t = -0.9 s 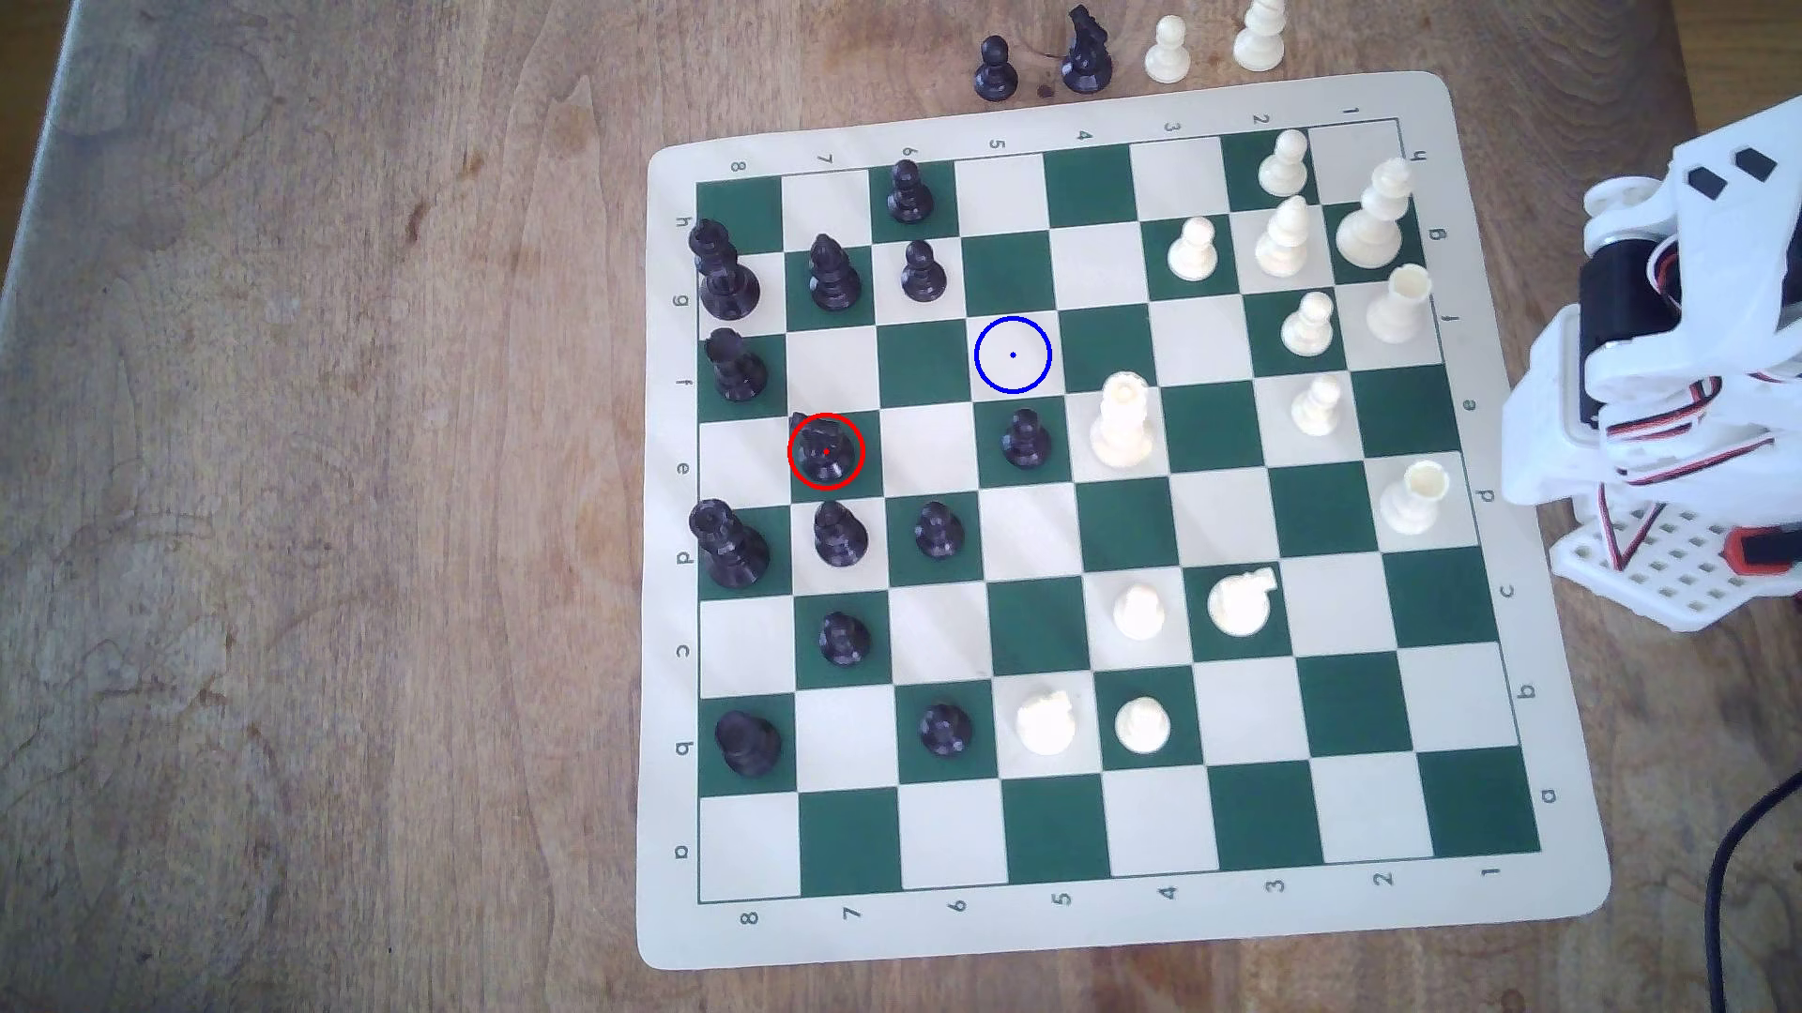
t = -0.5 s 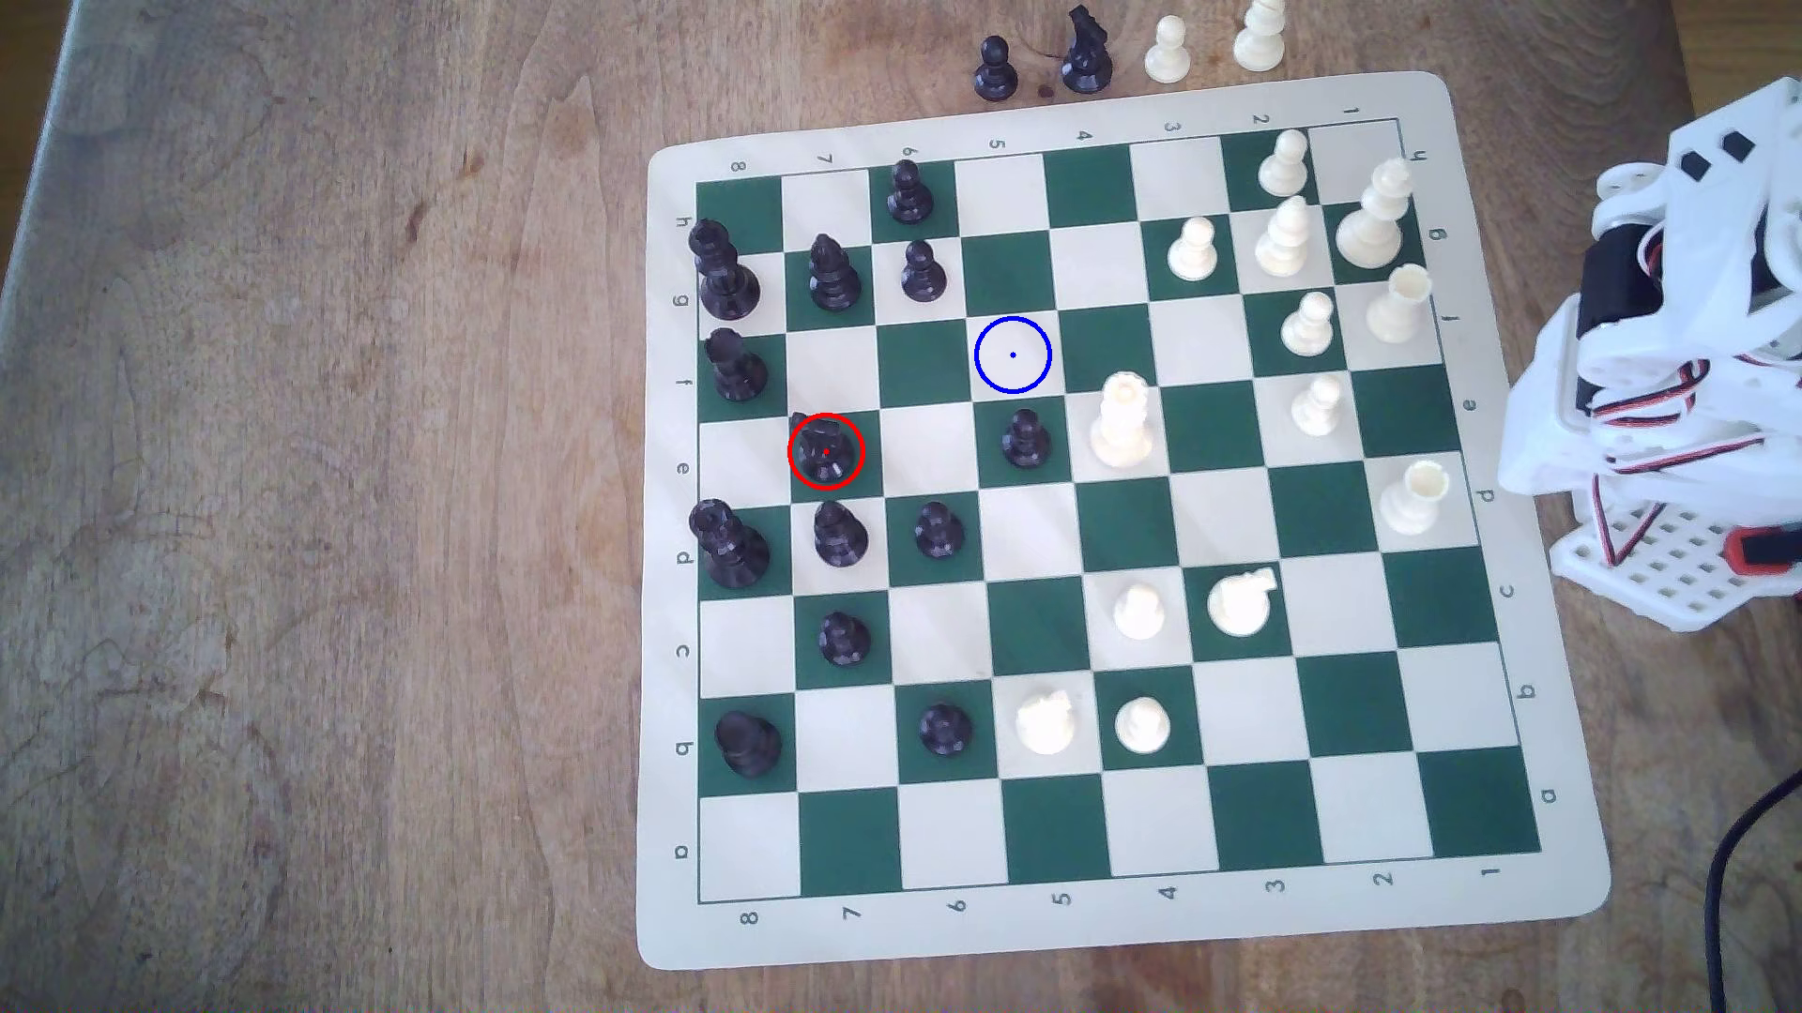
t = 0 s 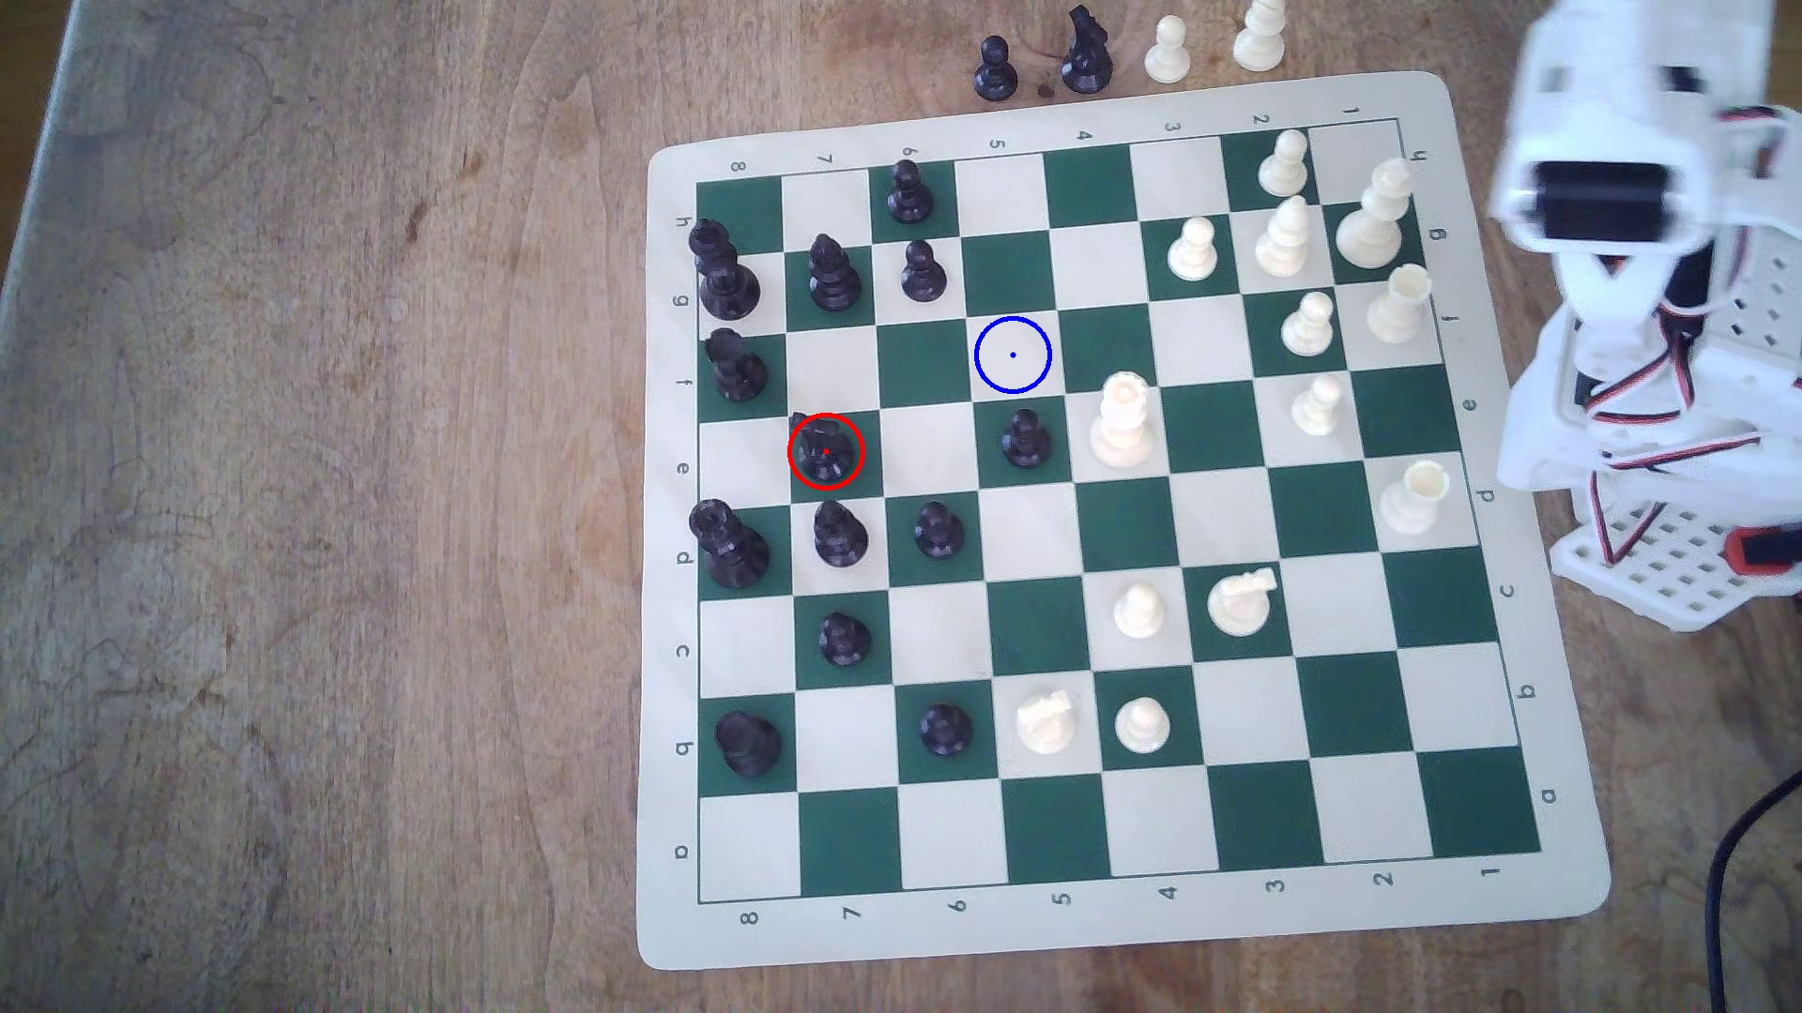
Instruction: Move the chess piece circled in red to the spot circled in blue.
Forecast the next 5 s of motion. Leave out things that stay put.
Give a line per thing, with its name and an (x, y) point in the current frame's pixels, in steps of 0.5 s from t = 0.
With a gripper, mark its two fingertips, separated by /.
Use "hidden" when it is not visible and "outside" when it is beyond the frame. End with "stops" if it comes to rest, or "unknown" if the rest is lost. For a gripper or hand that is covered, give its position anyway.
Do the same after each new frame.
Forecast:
black chess knight: (822, 447) (822, 447) (822, 447) (822, 447) (822, 447) (822, 447) hidden hidden hidden (800, 352) (877, 348)
gripper: outside (1080, 127)/(1083, 116) (938, 244)/(941, 225) (846, 319)/(853, 284) (851, 408)/(859, 357) (835, 440)/(842, 389) (797, 461)/(804, 419) (798, 472)/(801, 457) (800, 468)/(801, 460) (783, 368)/(785, 360) (907, 343)/(908, 335)

